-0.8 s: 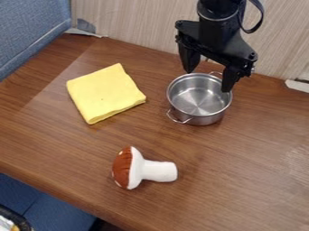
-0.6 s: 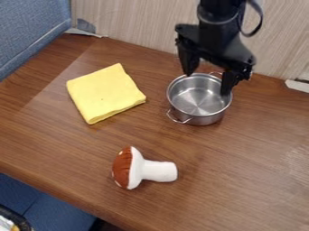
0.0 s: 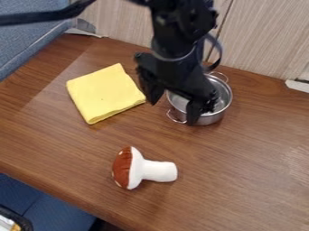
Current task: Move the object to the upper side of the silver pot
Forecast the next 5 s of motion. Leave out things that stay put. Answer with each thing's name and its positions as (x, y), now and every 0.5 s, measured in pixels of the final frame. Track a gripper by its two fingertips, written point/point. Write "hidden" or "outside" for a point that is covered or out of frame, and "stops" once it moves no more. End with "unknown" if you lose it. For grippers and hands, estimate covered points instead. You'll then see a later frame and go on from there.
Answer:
red and white plush mushroom: (142, 169) (140, 168) (135, 162) (133, 159) (129, 134) (131, 98) (149, 62) (164, 60) (169, 68) (173, 69) (196, 69)
black robot gripper: (153, 104)/(191, 125) (118, 155)/(152, 176) (117, 167)/(143, 182) (121, 167)/(143, 180) (118, 143)/(141, 154) (120, 108)/(144, 116) (140, 72)/(160, 78) (155, 71)/(173, 75) (159, 78)/(179, 81) (156, 78)/(184, 82) (151, 62)/(183, 68)

